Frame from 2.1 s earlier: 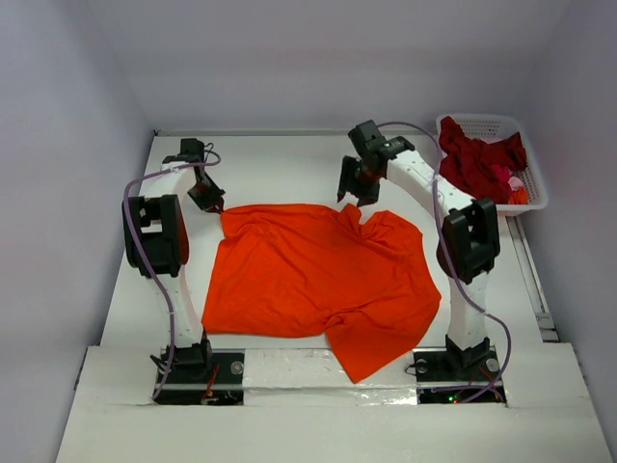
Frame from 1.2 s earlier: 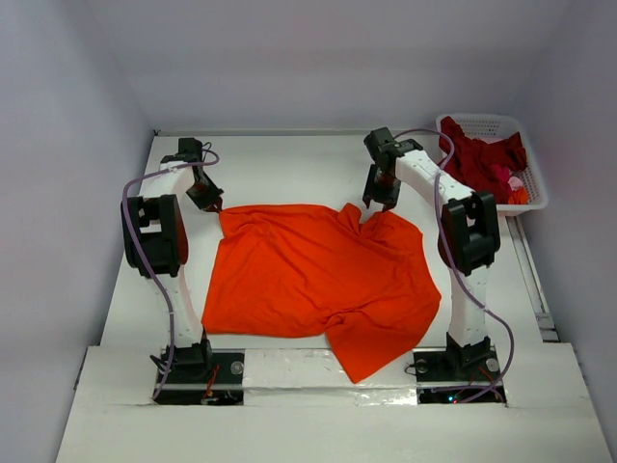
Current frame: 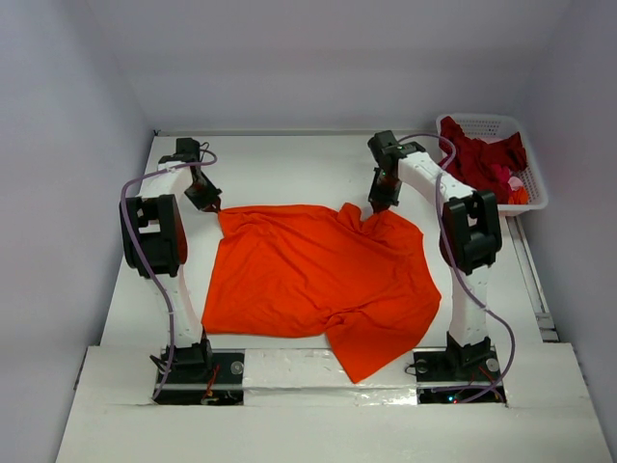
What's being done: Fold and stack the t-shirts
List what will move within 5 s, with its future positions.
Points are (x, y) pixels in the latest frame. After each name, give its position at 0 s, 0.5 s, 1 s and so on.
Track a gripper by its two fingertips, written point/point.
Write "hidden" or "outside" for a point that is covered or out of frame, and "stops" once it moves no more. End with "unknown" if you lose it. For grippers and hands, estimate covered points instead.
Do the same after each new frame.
orange t-shirt: (325, 280) (322, 270) (316, 259) (314, 255) (314, 258) (314, 265) (314, 268) stops
robot's left gripper: (217, 211)/(218, 210) (212, 187)/(213, 186) (206, 177)/(207, 176) (202, 176)/(204, 175) (201, 184)/(203, 183) (199, 193)/(200, 192) (200, 209)/(201, 208) (197, 202)/(199, 201) (198, 208)/(200, 206) (197, 205)/(198, 204) (198, 214)/(199, 213)
robot's right gripper: (379, 211)/(379, 211) (398, 163)/(398, 163) (402, 154)/(402, 154) (397, 152)/(397, 152) (392, 164)/(392, 164) (391, 182)/(391, 182) (393, 200)/(393, 200) (395, 198)/(395, 198) (397, 209)/(397, 209) (400, 210)/(400, 210) (403, 220)/(403, 220)

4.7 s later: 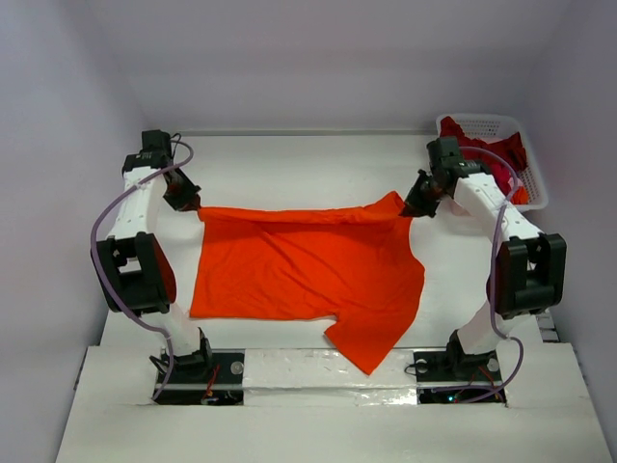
robot's left gripper: (197, 208)/(198, 207) (198, 214)/(199, 213) (199, 225)/(201, 223) (200, 228)/(201, 227) (200, 230)/(202, 229) (201, 238)/(203, 237) (190, 250)/(210, 234) (208, 224)/(210, 222) (241, 223)/(242, 222) (253, 227)/(254, 226) (257, 231)/(259, 230)
robot's right gripper: (401, 215)/(401, 215) (404, 222)/(404, 222) (404, 229)/(404, 229) (406, 233)/(406, 233) (407, 244)/(407, 244) (407, 253)/(407, 253) (406, 247)/(419, 256) (396, 225)/(396, 225) (336, 228)/(336, 228) (313, 222)/(313, 222) (305, 233)/(305, 233)

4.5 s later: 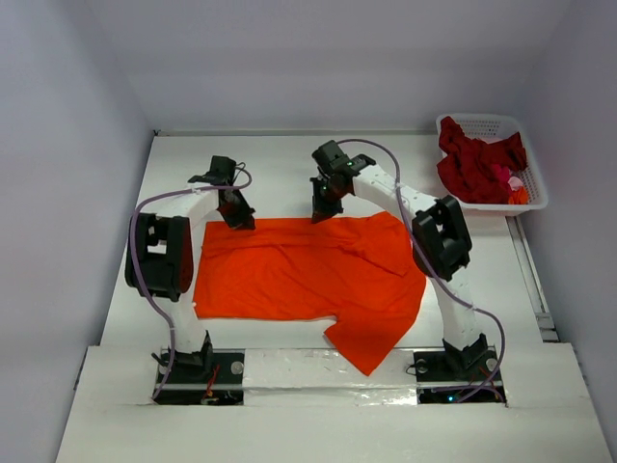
robot's left gripper: (253, 227)/(254, 226) (257, 231)/(259, 230) (260, 232)/(262, 231) (260, 232)/(262, 231) (260, 232)/(262, 231) (260, 231)/(262, 230) (258, 231)/(260, 230) (256, 232)/(257, 231) (251, 230)/(253, 229) (243, 231)/(244, 230) (198, 233)/(226, 215)
robot's right gripper: (313, 222)/(313, 222) (305, 233)/(305, 233) (304, 238)/(304, 238) (298, 227)/(298, 227) (301, 238)/(301, 238) (303, 250)/(303, 250) (310, 257)/(310, 257) (319, 262)/(319, 262) (348, 214)/(348, 214) (365, 237)/(365, 237) (358, 248)/(367, 248)

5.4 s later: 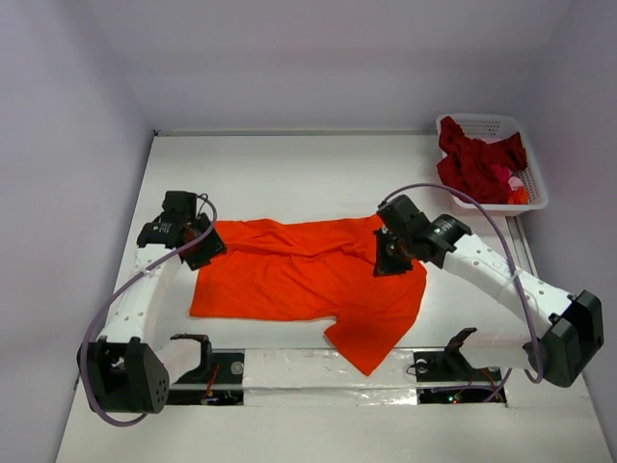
orange t-shirt: (317, 277) (317, 277) (317, 277) (317, 277) (318, 276) (319, 273) (321, 267) (323, 257) (324, 253) stops
robot's left gripper: (210, 261)/(223, 252) (229, 230)/(231, 229) (237, 229)/(238, 228) (239, 233)/(241, 233) (243, 234)/(244, 233) (244, 232)/(246, 232) (245, 227)/(247, 226) (248, 219)/(249, 218) (252, 208)/(253, 208) stops
robot's right gripper: (375, 273)/(375, 273) (358, 244)/(358, 244) (357, 236)/(357, 236) (352, 241)/(352, 241) (364, 238)/(364, 238) (368, 231)/(368, 231) (368, 222)/(368, 222) (368, 208)/(368, 208) (368, 192)/(368, 192) (388, 191)/(388, 191) (384, 219)/(384, 219)

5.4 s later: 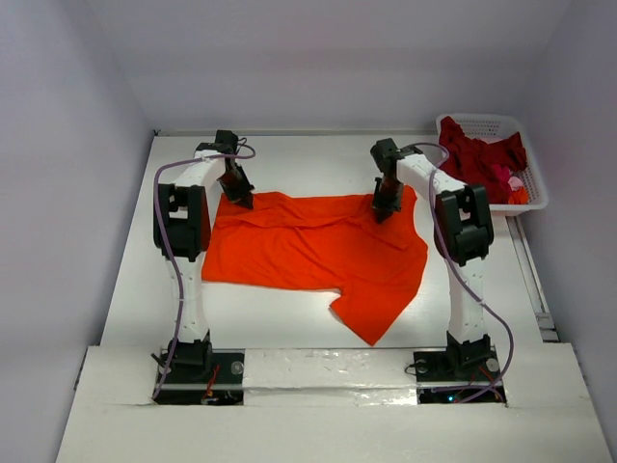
orange t-shirt: (323, 250) (324, 243) (324, 239) stops
robot's left gripper: (251, 208)/(253, 207) (250, 207)/(251, 206) (247, 204)/(248, 203) (237, 203)/(250, 195) (223, 189)/(242, 175) (223, 195)/(243, 181) stops
robot's right gripper: (381, 222)/(381, 222) (380, 213)/(380, 213) (389, 200)/(389, 200) (384, 197)/(384, 197) (368, 177)/(378, 179) (354, 191)/(364, 193) (359, 194)/(368, 195) (359, 193)/(368, 195) (360, 198)/(368, 199) (364, 203)/(364, 203) (363, 212)/(363, 212)

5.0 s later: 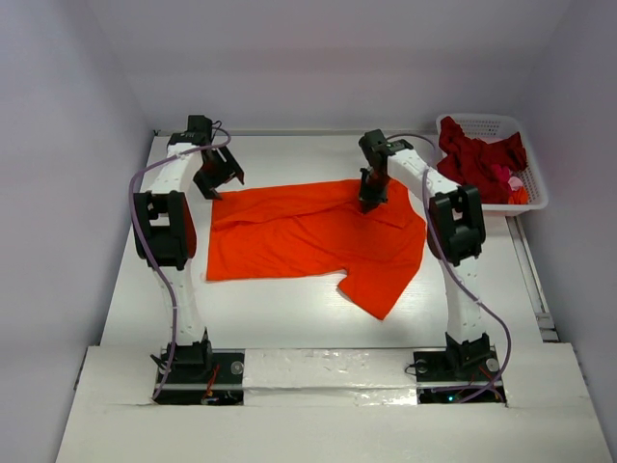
robot's left gripper: (222, 197)/(242, 184) (219, 193)/(239, 179) (214, 192)/(234, 177) (220, 196)/(228, 190) (222, 195)/(230, 190) (236, 206)/(241, 202) (234, 209)/(239, 206) (233, 209)/(238, 206) (226, 207)/(231, 204) stops
robot's right gripper: (363, 213)/(363, 213) (350, 228)/(350, 228) (343, 222)/(351, 224) (354, 199)/(354, 199) (374, 204)/(374, 204) (376, 205)/(376, 205) (385, 200)/(385, 200) (390, 195)/(390, 195) (389, 190)/(389, 190) (375, 184)/(375, 184) (366, 203)/(366, 203)

